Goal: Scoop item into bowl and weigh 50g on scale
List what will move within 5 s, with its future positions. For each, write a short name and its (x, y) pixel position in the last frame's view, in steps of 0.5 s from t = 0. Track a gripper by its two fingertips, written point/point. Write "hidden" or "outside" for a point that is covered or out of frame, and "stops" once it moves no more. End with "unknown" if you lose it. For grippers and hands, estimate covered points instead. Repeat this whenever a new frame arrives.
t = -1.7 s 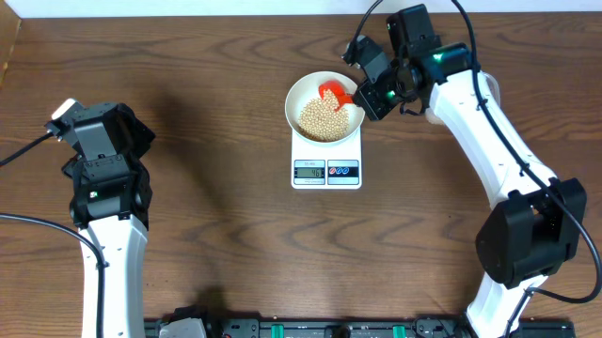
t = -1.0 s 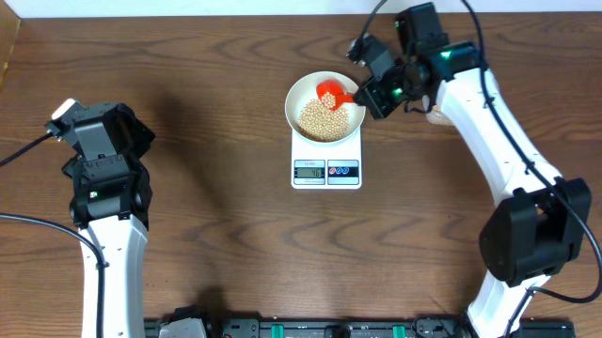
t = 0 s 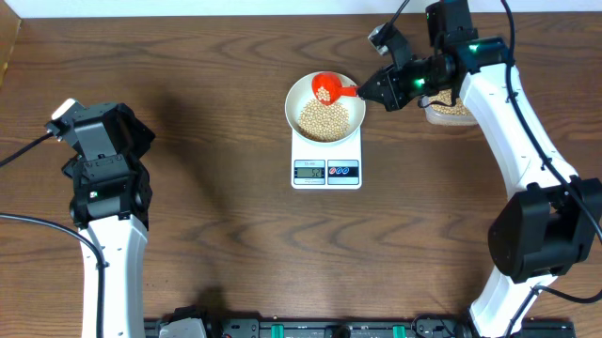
red plastic scoop: (335, 89) (399, 73) (453, 63) (469, 77) hidden (381, 44) (352, 66) (333, 88) (335, 98) (334, 103) (329, 109)
robot's right gripper: (361, 92)/(361, 92) (381, 81)/(381, 81) (500, 77)/(500, 77) (485, 89)/(485, 89) (482, 91)/(482, 91) (434, 61)/(434, 61) (352, 79)/(352, 79) (349, 95)/(349, 95) (350, 102)/(350, 102) (348, 106)/(348, 106) (343, 111)/(343, 111)

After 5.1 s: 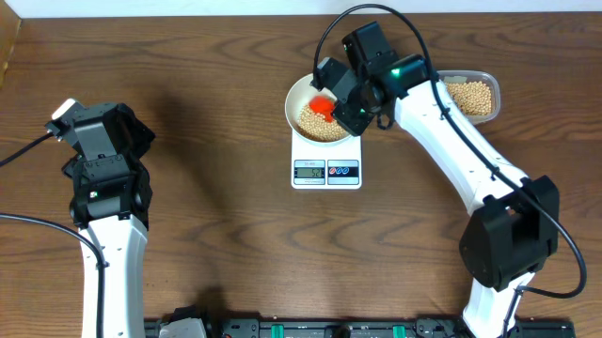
red plastic scoop: (328, 110) (321, 115) (323, 111) (337, 93) (363, 75) (415, 72) (480, 90) (502, 88) (483, 74) (461, 59) (380, 52)
robot's right gripper: (341, 113)/(341, 113) (334, 119)/(334, 119) (342, 110)/(342, 110) (355, 95)/(355, 95) (394, 75)/(394, 75) (448, 77)/(448, 77) (515, 98)/(515, 98) (534, 95)/(534, 95) (486, 86)/(486, 86) (476, 75)/(476, 75) (393, 58)/(393, 58)

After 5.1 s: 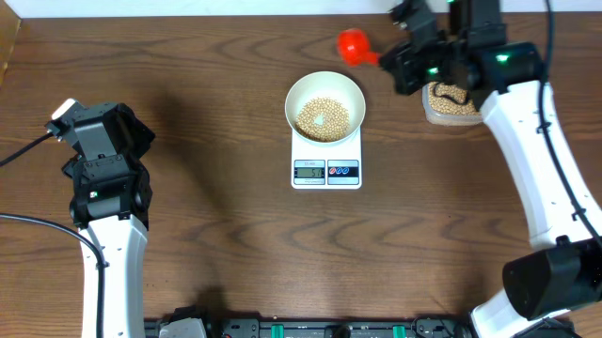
red plastic scoop: (361, 51) (327, 86) (332, 102) (333, 103) (331, 103) (320, 113) (313, 117) (323, 109) (330, 102) (337, 95) (335, 98)
robot's right gripper: (377, 63)/(377, 63) (349, 92)/(349, 92) (347, 105)/(347, 105) (347, 108)/(347, 108) (342, 110)/(342, 110) (333, 117)/(333, 117) (328, 119)/(328, 119) (340, 111)/(340, 111) (346, 105)/(346, 105) (355, 99)/(355, 99) (352, 101)/(352, 101)

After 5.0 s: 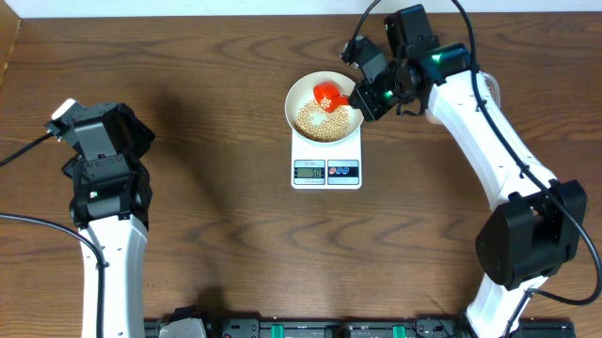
red plastic scoop: (335, 98) (337, 84) (403, 54) (470, 24) (497, 28) (493, 70) (476, 89) hidden hidden (469, 95) (469, 99)
robot's right gripper: (352, 101)/(352, 101) (364, 88)/(364, 88) (431, 54)/(431, 54) (507, 36)/(507, 36) (524, 36)/(524, 36) (524, 89)/(524, 89) (486, 94)/(486, 94) (469, 90)/(469, 90) (468, 89)/(468, 89) (483, 90)/(483, 90) (482, 108)/(483, 109)

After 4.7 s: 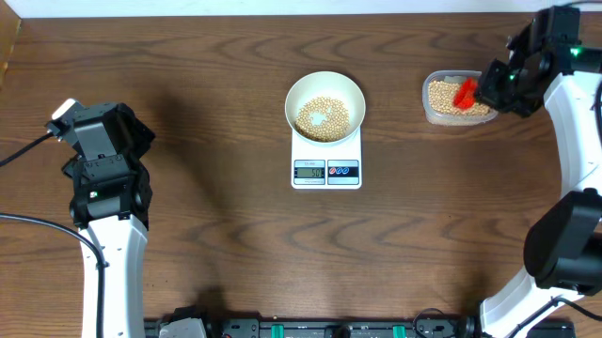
red plastic scoop: (469, 95) (468, 101) (468, 107) stops
robot's right gripper: (479, 97)/(479, 97) (482, 106)/(492, 116) (490, 106)/(508, 125) (504, 90)/(529, 107) (520, 92)/(572, 112) (513, 113)/(565, 135) (514, 113)/(566, 135) (530, 112)/(592, 130) (520, 146)/(582, 161) (506, 149)/(567, 158) (494, 160)/(553, 169)

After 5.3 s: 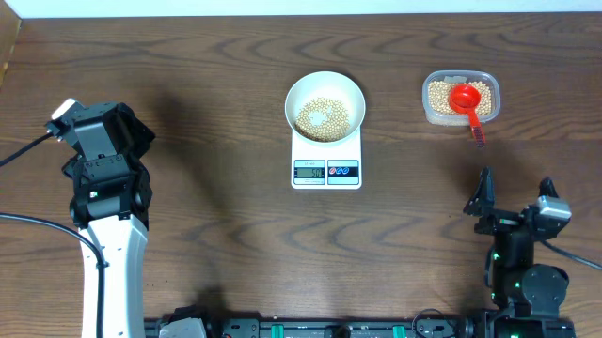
robot's left gripper: (85, 155)/(120, 121) (85, 155)/(120, 121) (85, 155)/(120, 121) (85, 155)/(120, 121) (85, 155)/(120, 121) (86, 160)/(122, 126) (80, 224)/(117, 184) (103, 230)/(133, 196) (93, 211)/(139, 184) (131, 192)/(185, 189) (134, 196)/(185, 187)
robot's right gripper: (487, 169)/(543, 179) (478, 180)/(531, 190) (469, 184)/(522, 192) stops

